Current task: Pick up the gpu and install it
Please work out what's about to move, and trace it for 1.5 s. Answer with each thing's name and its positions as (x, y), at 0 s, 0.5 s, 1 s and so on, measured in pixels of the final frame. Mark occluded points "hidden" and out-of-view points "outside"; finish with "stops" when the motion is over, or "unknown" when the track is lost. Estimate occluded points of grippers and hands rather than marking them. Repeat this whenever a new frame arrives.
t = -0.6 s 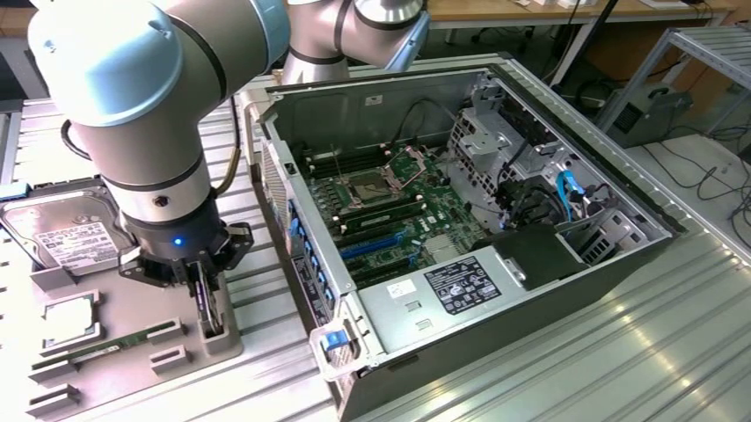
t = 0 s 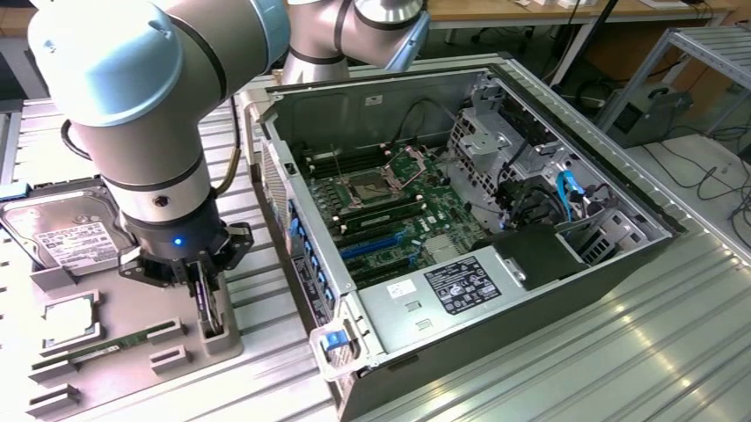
graphics card: (205, 295) (205, 293) (202, 288) (197, 282)

